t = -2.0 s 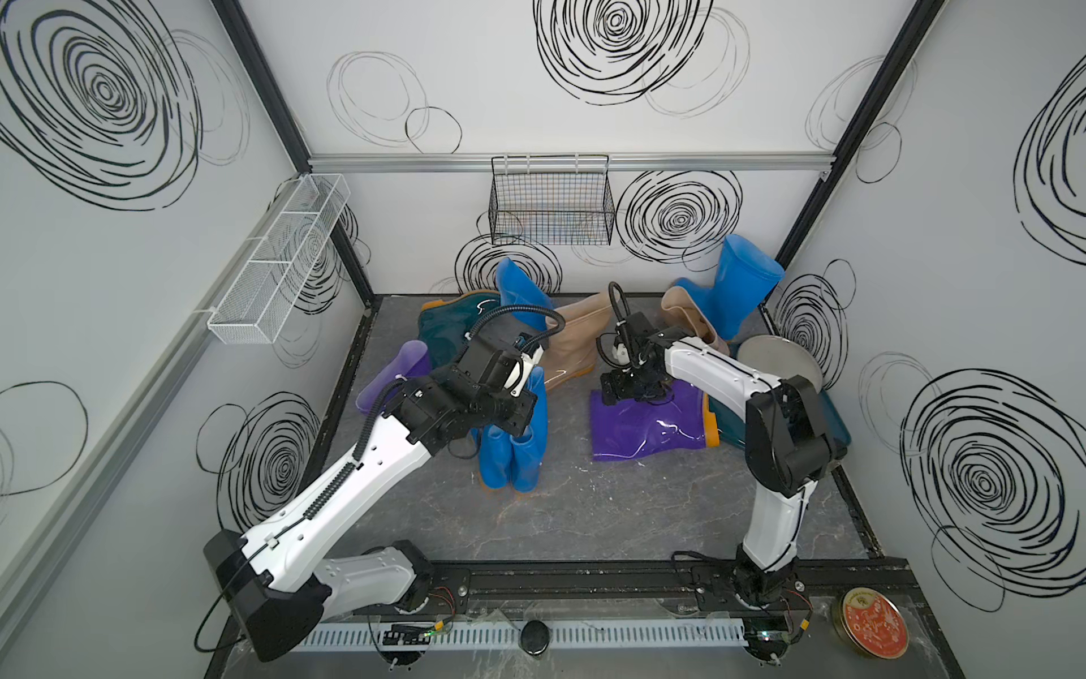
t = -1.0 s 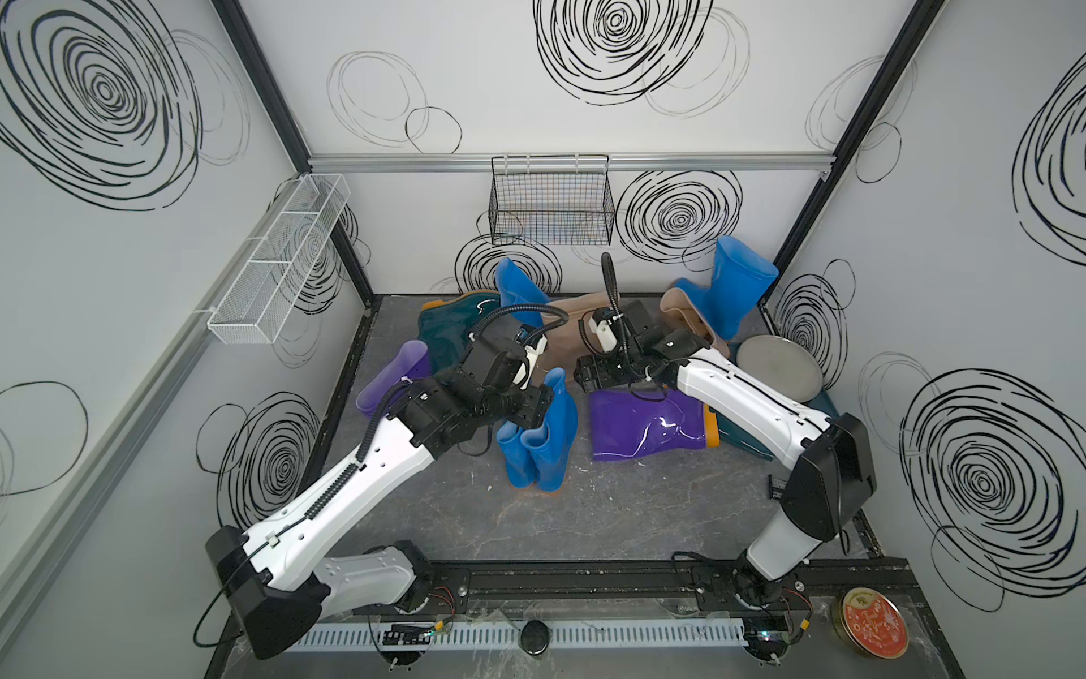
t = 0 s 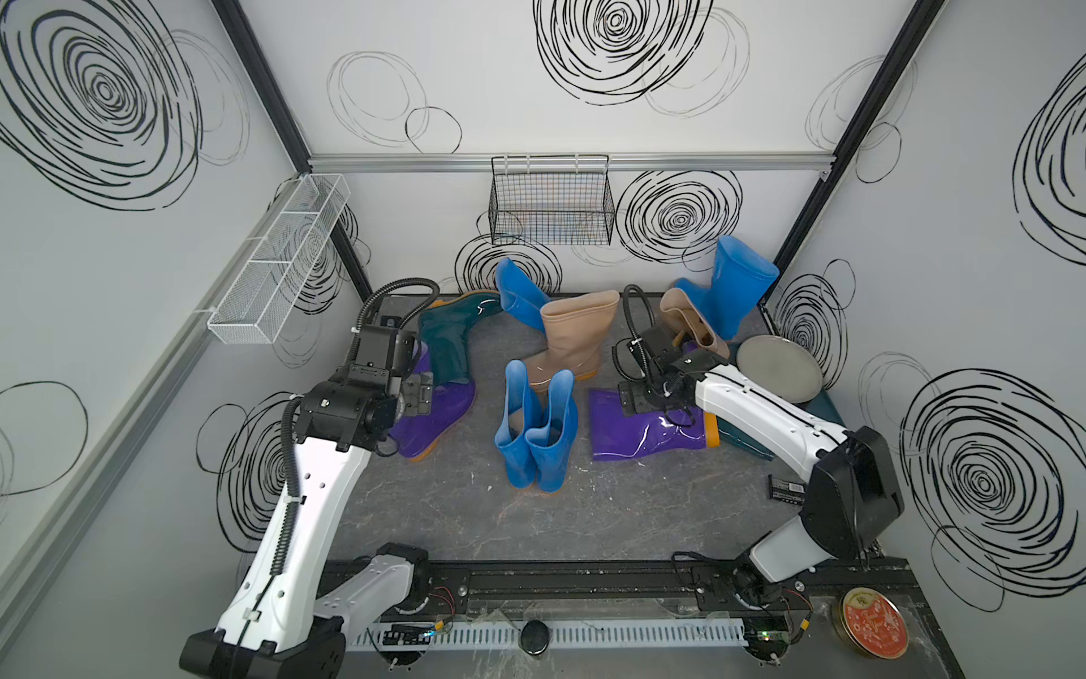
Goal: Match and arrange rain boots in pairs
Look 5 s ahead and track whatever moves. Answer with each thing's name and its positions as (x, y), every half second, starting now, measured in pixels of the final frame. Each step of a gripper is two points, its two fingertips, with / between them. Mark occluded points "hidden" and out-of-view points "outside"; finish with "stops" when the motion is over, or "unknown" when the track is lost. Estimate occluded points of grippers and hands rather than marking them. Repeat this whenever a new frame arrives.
purple rain boot: (424, 404) (424, 404) (429, 404) (446, 405) (457, 408) stops
purple rain boot: (657, 416) (657, 416) (656, 416) (653, 414) (645, 405) (647, 393) (655, 361) (667, 316) (641, 300) (616, 283) (582, 251)
robot's left gripper: (356, 383)/(414, 387) (358, 395)/(409, 397) (407, 397)/(410, 397) (434, 402)/(437, 401) (458, 409)/(460, 409) (438, 393)/(473, 385) (458, 349)/(511, 350) (518, 317)/(566, 329) (531, 295)/(567, 304) (552, 294)/(571, 299) (531, 261)/(533, 262)
robot's right gripper: (628, 403)/(670, 397) (681, 402)/(729, 409) (685, 414)/(728, 425) (679, 423)/(708, 430) (680, 425)/(694, 428) (682, 417)/(695, 419) (702, 390)/(714, 393) (699, 349)/(709, 353) (684, 322)/(690, 326) (653, 314)/(658, 317) (612, 289)/(618, 290)

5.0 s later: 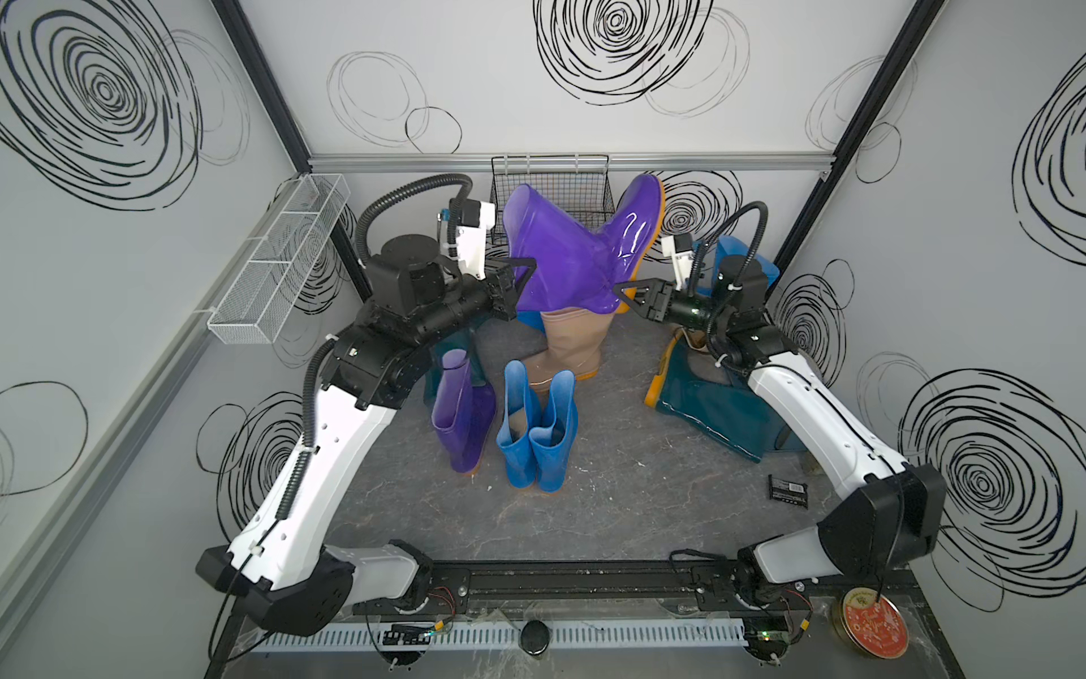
purple rain boot: (582, 251) (460, 248) (422, 312) (383, 328) (389, 395) (397, 415) (412, 424) (417, 431) (421, 433) (427, 434) (433, 435)
robot's left gripper: (531, 261)/(533, 262) (420, 243)/(423, 243) (368, 280)/(371, 279) (343, 320)/(346, 318) (360, 392)/(363, 391) (385, 419)/(387, 418) (410, 422)/(412, 421) (413, 429)/(418, 427) (393, 409)/(431, 395) (409, 397)/(447, 388) (433, 395)/(435, 395)
robot's right gripper: (613, 289)/(618, 290) (505, 280)/(516, 279) (507, 312)/(519, 312) (539, 329)/(551, 327) (555, 342)/(568, 339) (560, 348)/(578, 344) (559, 356)/(579, 349) (556, 364)/(578, 356) (528, 389)/(562, 376) (516, 394)/(546, 384) (539, 395)/(545, 392)

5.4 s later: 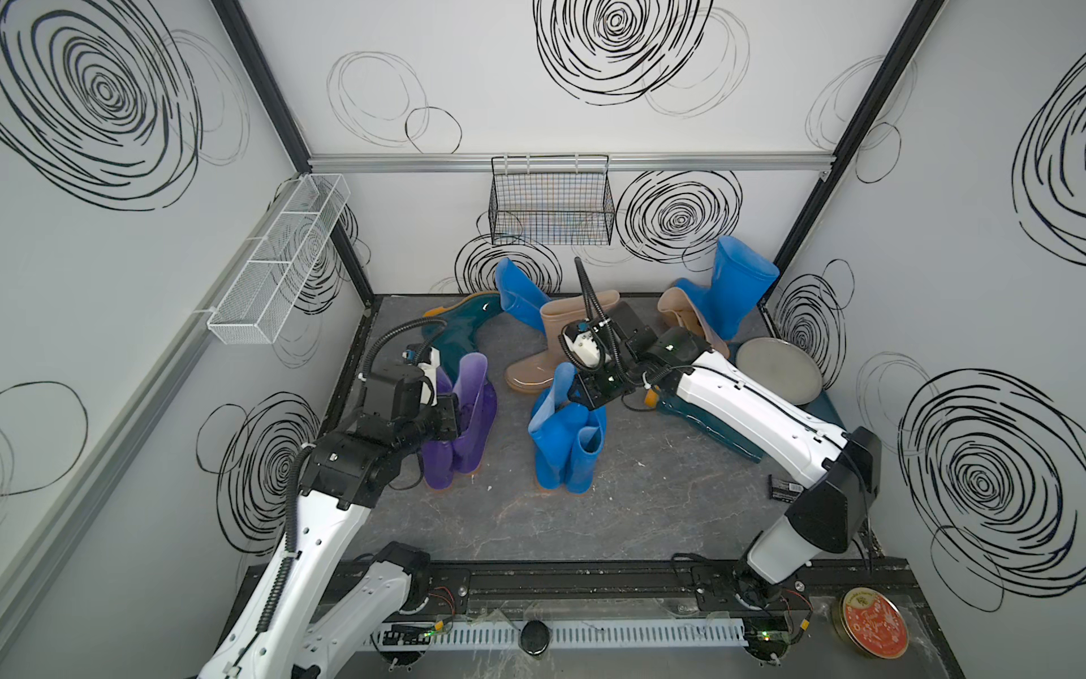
light blue rain boot: (551, 426) (567, 427) (582, 427) (589, 428) (592, 427) stops
light blue rain boot: (582, 438) (601, 439) (619, 439) (628, 440) (630, 438) (634, 438) stops
purple rain boot: (472, 412) (467, 410) (462, 407) (421, 411) (507, 433) (544, 432) (554, 428) stops
purple rain boot: (438, 435) (427, 427) (417, 419) (389, 433) (473, 447) (510, 443) (524, 440) stops
dark teal rain boot: (453, 341) (462, 344) (471, 347) stops
robot's left gripper: (455, 402)/(458, 402) (500, 410)/(503, 410) (454, 391)/(458, 391) (410, 387)/(414, 386) (486, 411)/(490, 411) (522, 407)/(526, 408) (544, 413)/(548, 414) (515, 372)/(554, 375) (416, 380)/(457, 363) (454, 419)/(488, 403) (485, 400)/(489, 397)
robot's right gripper: (570, 397)/(576, 394) (608, 400)/(613, 398) (599, 398)/(618, 386) (598, 397)/(621, 383) (606, 394)/(618, 387) (616, 394)/(622, 390) (620, 397)/(626, 393) (610, 391)/(639, 375) (630, 343)/(670, 333) (659, 336)/(701, 336) (656, 337)/(697, 337)

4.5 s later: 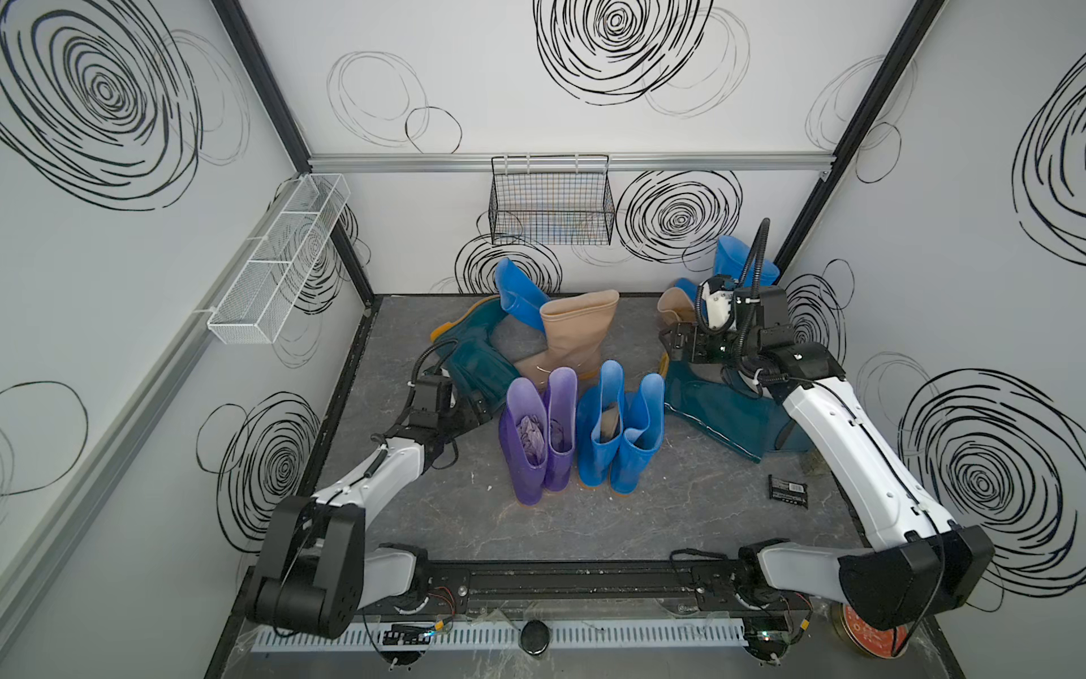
dark teal rain boot: (475, 356) (476, 351) (470, 348) (459, 353) (453, 353) (449, 353) (448, 353) (451, 353) (457, 354) (464, 359) (462, 361)
dark teal rain boot: (709, 404) (709, 404) (709, 404) (709, 404) (709, 404) (709, 404) (709, 403) (710, 400) (711, 399) (711, 395) (712, 379)
bright blue rain boot: (524, 299) (524, 299) (522, 299) (515, 301) (507, 308) (503, 318) (501, 324) stops
robot's left gripper: (456, 420)/(489, 403) (486, 397)/(488, 396) (460, 331)/(462, 329) (432, 354)/(433, 352) (403, 361)/(425, 339) (392, 380)/(439, 368) (398, 381)/(448, 378) (407, 369)/(454, 368) (448, 365)/(455, 365) (459, 373)/(462, 373) (423, 374)/(458, 369)
robot's right gripper: (659, 336)/(701, 336) (656, 337)/(697, 337) (654, 336)/(694, 336) (655, 337)/(694, 336) (670, 340)/(714, 343) (697, 379)/(741, 395) (723, 414)/(746, 454) (723, 427)/(733, 471) (738, 435)/(739, 462) (743, 441)/(744, 442) (749, 396)/(750, 397)

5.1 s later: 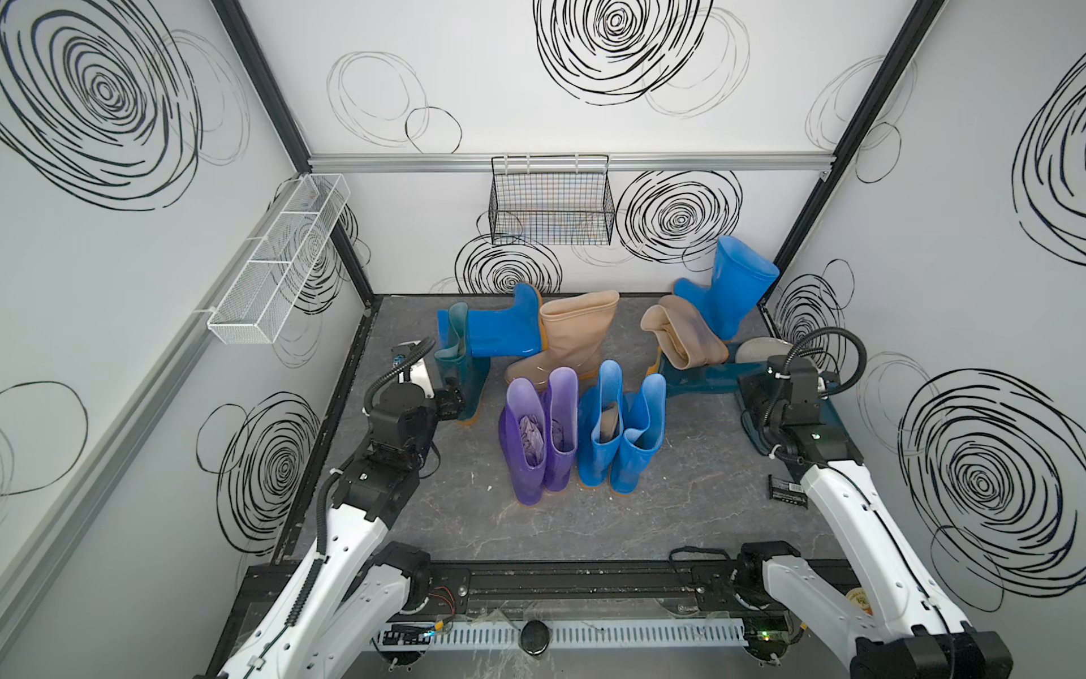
dark teal rain boot: (713, 375) (737, 372) (737, 351) (726, 325) (712, 309) (708, 305) (709, 297) (701, 289) (632, 222) (522, 187) (468, 249)
beige rain boot: (685, 333) (694, 325) (672, 341) (655, 353) stops
robot's left gripper: (420, 373)/(457, 368) (437, 349)/(477, 350) (482, 339)/(523, 349) (525, 324)/(572, 343) (647, 296)/(697, 331) (686, 289)/(730, 315) (715, 291)/(717, 292) (697, 280)/(700, 281) (635, 213)/(637, 214) (493, 179)/(496, 179) (386, 255)/(389, 255)
robot's right gripper: (752, 380)/(753, 381) (756, 329)/(756, 330) (762, 304)/(763, 305) (748, 279)/(750, 280) (729, 259)/(730, 260) (722, 258)/(723, 259) (720, 255)/(721, 256) (730, 255)/(756, 267) (718, 271)/(746, 275) (680, 299)/(705, 303) (657, 313)/(679, 318)

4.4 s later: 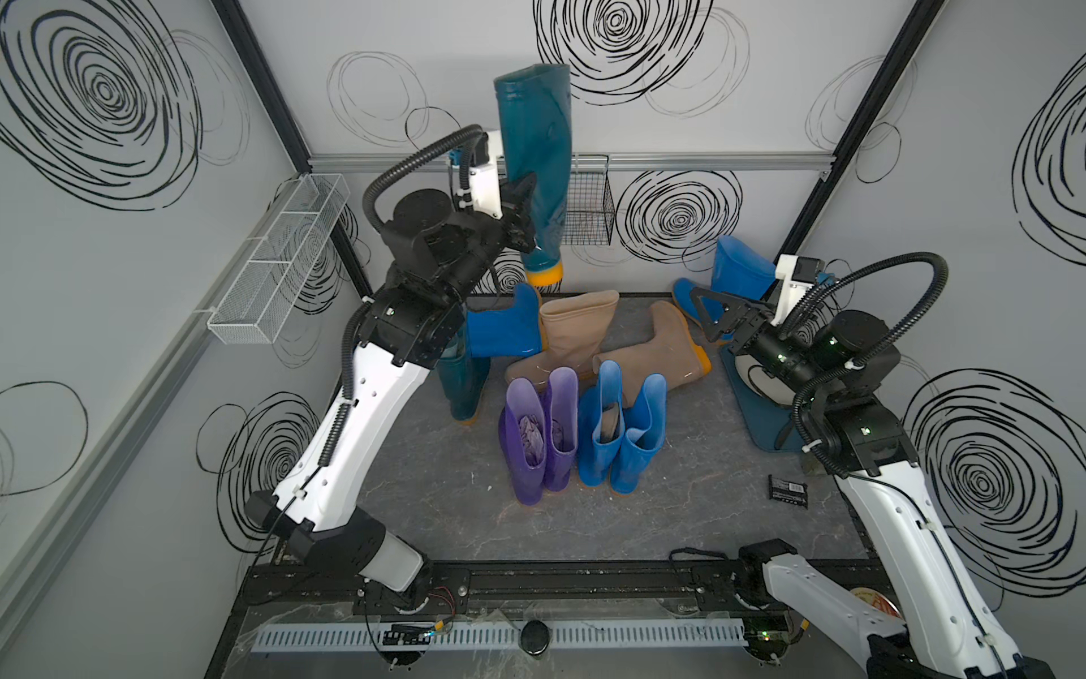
dark teal rain boot: (536, 170) (483, 232) (429, 295) (402, 331) (417, 345) (417, 377) (419, 387) (421, 385) (422, 380) (422, 375) (424, 369)
robot's left gripper: (532, 175)/(535, 176) (396, 227)/(399, 228) (386, 307)/(389, 307) (395, 323)/(397, 323) (411, 328)/(413, 328) (373, 345)/(421, 345) (341, 328)/(395, 309) (369, 359)/(411, 329) (394, 354)/(421, 337) (420, 334)/(422, 334) (430, 328)/(436, 329)
robot's right gripper: (691, 291)/(718, 295) (660, 311)/(681, 317) (646, 317)/(666, 322) (637, 321)/(659, 326) (631, 328)/(654, 334) (633, 332)/(656, 337) (629, 334)/(652, 338) stops

